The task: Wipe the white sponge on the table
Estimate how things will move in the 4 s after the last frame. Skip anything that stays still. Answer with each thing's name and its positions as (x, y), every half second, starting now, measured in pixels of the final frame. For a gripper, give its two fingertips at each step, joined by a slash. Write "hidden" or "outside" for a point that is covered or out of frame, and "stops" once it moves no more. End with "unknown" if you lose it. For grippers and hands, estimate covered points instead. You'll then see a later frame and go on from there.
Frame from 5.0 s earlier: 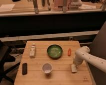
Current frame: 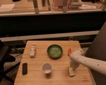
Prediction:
white sponge: (72, 72) (72, 72) (72, 72) (71, 73) stops
robot's right gripper: (73, 69)/(73, 68) (73, 69)/(72, 68) (73, 69)/(72, 69) (71, 69)/(70, 69) (70, 71)/(69, 70) (71, 70)/(70, 69) stops

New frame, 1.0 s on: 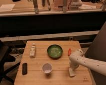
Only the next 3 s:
robot's right gripper: (73, 69)/(72, 69) (71, 69)/(70, 69) (70, 71)/(69, 70) (71, 70)/(70, 69) stops

